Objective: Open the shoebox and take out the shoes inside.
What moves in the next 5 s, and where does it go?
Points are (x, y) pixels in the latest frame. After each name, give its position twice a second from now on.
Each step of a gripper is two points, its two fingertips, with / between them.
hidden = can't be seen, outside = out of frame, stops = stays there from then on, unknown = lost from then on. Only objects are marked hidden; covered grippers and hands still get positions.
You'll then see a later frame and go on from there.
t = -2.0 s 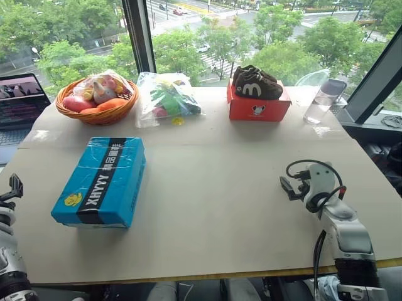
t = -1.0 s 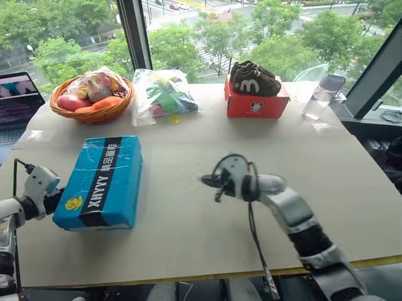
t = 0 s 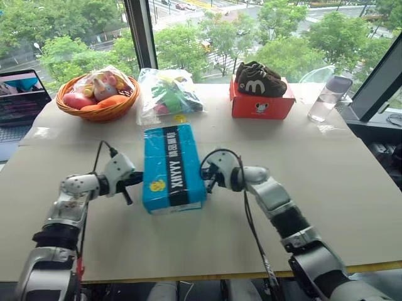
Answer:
blue shoebox with hinged lid: (173, 169) (209, 173) (209, 174) (200, 173) (192, 172) (185, 169) (183, 165) (157, 163) (155, 174) stops
left gripper: (150, 175)/(149, 177) (179, 174)/(179, 176) (168, 179)/(168, 181) (138, 174)/(138, 176) (129, 175)/(129, 177) (118, 176)/(117, 177) (104, 171)/(103, 172) (80, 142)/(80, 145) (97, 153)/(96, 155) (110, 160)/(109, 163) (111, 164)/(111, 166)
right gripper: (196, 175)/(196, 172) (233, 185)/(233, 183) (233, 181)/(233, 179) (226, 177)/(226, 174) (217, 169)/(217, 167) (209, 159)/(209, 157) (196, 150)/(196, 148) (123, 122)/(124, 119) (168, 130)/(169, 128) (166, 153)/(167, 151) (162, 161)/(164, 156)

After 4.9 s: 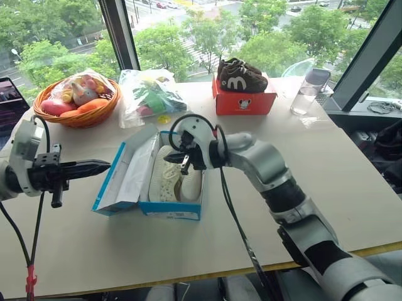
white child's shoe: (165, 176) (165, 176) (165, 176) (165, 176) (165, 176) (165, 176) (170, 170) (181, 157) (222, 125) (265, 127) (272, 141)
left gripper: (111, 164)/(111, 166) (111, 163)/(111, 165) (113, 164)/(113, 166) (116, 165)/(115, 167) (117, 164)/(117, 166) (119, 163)/(118, 165) (120, 164)/(120, 165) (121, 164)/(120, 166) (122, 163)/(122, 165) (124, 161)/(124, 163) (126, 160)/(125, 162)
right gripper: (163, 159)/(165, 157) (156, 169)/(163, 151) (160, 181)/(168, 158) (166, 185)/(172, 164) (167, 180)/(170, 167) (168, 175)/(169, 170) (163, 153)/(164, 149) (167, 131)/(168, 128) (211, 96)/(212, 92) (253, 101)/(258, 95) (250, 116)/(261, 104)

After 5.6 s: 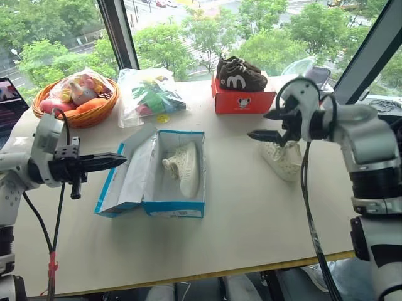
blue shoebox with hinged lid: (157, 173) (157, 173) (157, 173) (159, 171) (161, 168) (163, 166) stops
white child's shoe: (185, 169) (185, 169) (184, 169) (185, 167) (190, 164) (193, 162) (195, 163) (196, 164) (195, 161) (188, 146) (181, 131)
left gripper: (127, 158)/(126, 160) (126, 159)/(126, 160) (128, 160)/(127, 162) (129, 161)/(128, 163) (129, 161)/(129, 163) (130, 161)/(129, 162) (132, 160)/(131, 162) (132, 159)/(131, 161) (132, 159)/(132, 161) stops
right gripper: (247, 134)/(263, 115) (208, 141)/(217, 116) (181, 164)/(187, 144) (167, 174)/(170, 157) (172, 167)/(175, 154) (177, 163)/(179, 152) (183, 169)/(185, 155) (182, 170)/(184, 159) (179, 162)/(180, 158) (174, 140)/(175, 137) (170, 118)/(171, 116)

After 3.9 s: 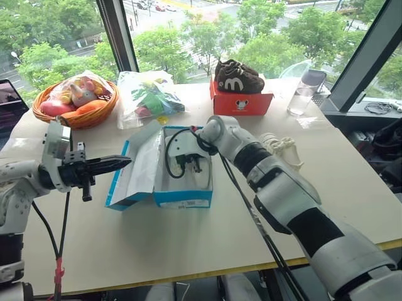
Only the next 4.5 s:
blue shoebox with hinged lid: (163, 166) (163, 165) (164, 164) (165, 164) (165, 164) (165, 164) (165, 164) (166, 164) (170, 163) (170, 163)
white child's shoe: (281, 157) hidden hidden (281, 157) (281, 157) (284, 157) (286, 157) (286, 157) stops
white child's shoe: (196, 164) (189, 149) (182, 134) (194, 116) (242, 148) (259, 160) (263, 162) (265, 162) (268, 164) (268, 164)
left gripper: (132, 159)/(131, 161) (133, 160)/(133, 162) (135, 160)/(134, 162) (137, 161)/(137, 163) (142, 163)/(142, 165) (145, 167)/(144, 169) (145, 174)/(144, 176) (136, 171)/(136, 173) (95, 154)/(94, 156) (70, 173)/(67, 174)
right gripper: (180, 166)/(181, 162) (175, 144)/(176, 141) (170, 123)/(172, 120) (188, 95)/(189, 93) (237, 132)/(238, 130) (252, 149)/(254, 146) (260, 153)/(268, 141) (274, 141)/(286, 126) (283, 144)/(303, 139) (292, 156)/(309, 154)

